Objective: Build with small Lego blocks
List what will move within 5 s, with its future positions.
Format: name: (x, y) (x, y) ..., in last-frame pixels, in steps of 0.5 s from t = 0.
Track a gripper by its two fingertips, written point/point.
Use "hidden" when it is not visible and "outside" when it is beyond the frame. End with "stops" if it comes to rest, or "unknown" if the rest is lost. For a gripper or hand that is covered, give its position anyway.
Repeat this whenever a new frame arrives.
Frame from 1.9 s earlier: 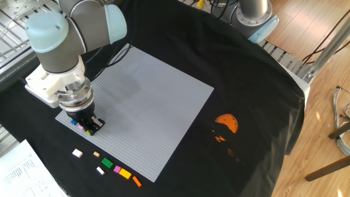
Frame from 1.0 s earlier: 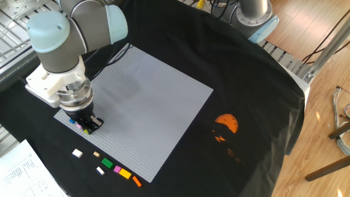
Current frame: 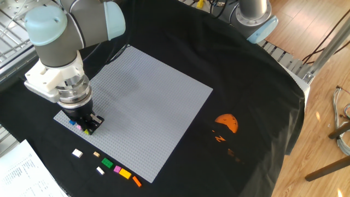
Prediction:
lime green Lego brick: (87, 131) (94, 134) (92, 134) (88, 132) (88, 132) (87, 133) (86, 133) (84, 133) (84, 134) (86, 134) (87, 131)
gripper: (100, 134)/(78, 123) (99, 135)/(77, 124) (94, 135)/(85, 131) (91, 132)/(89, 131) (91, 132)/(90, 131) (90, 132)/(89, 132) (89, 132)/(88, 131) (87, 133)/(87, 132) (88, 134)/(87, 134) (90, 133)/(89, 133) (90, 130)/(90, 130)

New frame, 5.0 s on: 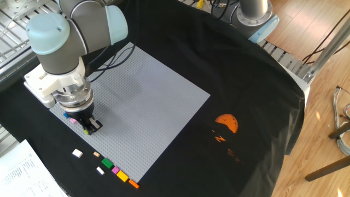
gripper: (90, 130)/(90, 130) (90, 130)/(90, 129) (91, 130)/(91, 129) (90, 130)/(89, 130) (90, 131)/(90, 131) (90, 132)/(89, 132) (90, 132)/(89, 131) (90, 133)/(90, 132) (93, 134)/(87, 129) (96, 138)/(83, 127) (90, 134)/(90, 134)

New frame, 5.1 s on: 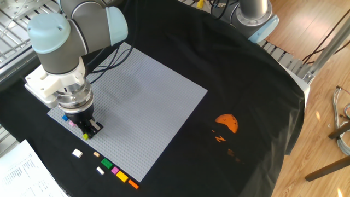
gripper: (90, 133)/(90, 133) (92, 131)/(89, 129) (93, 133)/(86, 128) (93, 134)/(87, 130) (92, 134)/(85, 129) (91, 135)/(85, 130) (91, 135)/(86, 131) (90, 133)/(88, 132) (90, 132)/(89, 132) (90, 133)/(89, 132) (95, 135)/(83, 125)

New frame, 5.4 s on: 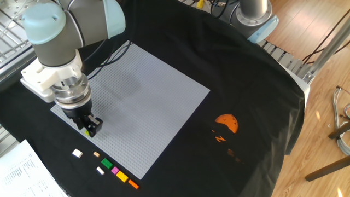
gripper: (93, 135)/(83, 128) (88, 132)/(82, 128) (81, 128)/(76, 125) (79, 127)/(74, 124) (78, 126)/(73, 124) (77, 126)/(74, 124) (77, 126)/(74, 124) (77, 126)/(74, 125) (79, 133)/(73, 130) (81, 141)/(71, 138) (73, 142)/(62, 142)

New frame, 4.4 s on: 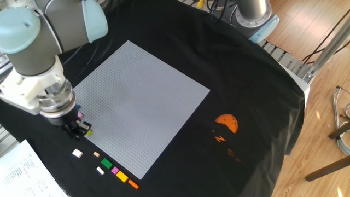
gripper: (81, 138)/(73, 135) (76, 141)/(65, 140) (74, 144)/(63, 144) (76, 146)/(65, 144) (81, 149)/(69, 143) (84, 153)/(73, 146) (83, 154)/(73, 147) (83, 155)/(74, 148) stops

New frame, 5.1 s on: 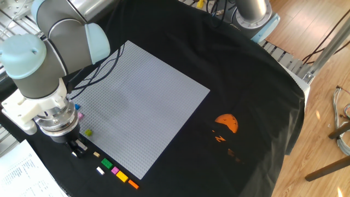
white Lego brick: (77, 153) (79, 148) (82, 142) (86, 134) (89, 124) (90, 122) (90, 120) stops
gripper: (81, 155)/(75, 150) (82, 151)/(76, 147) (86, 145)/(81, 141) (90, 137)/(86, 134) (92, 127)/(88, 125) (92, 120)/(88, 118) stops

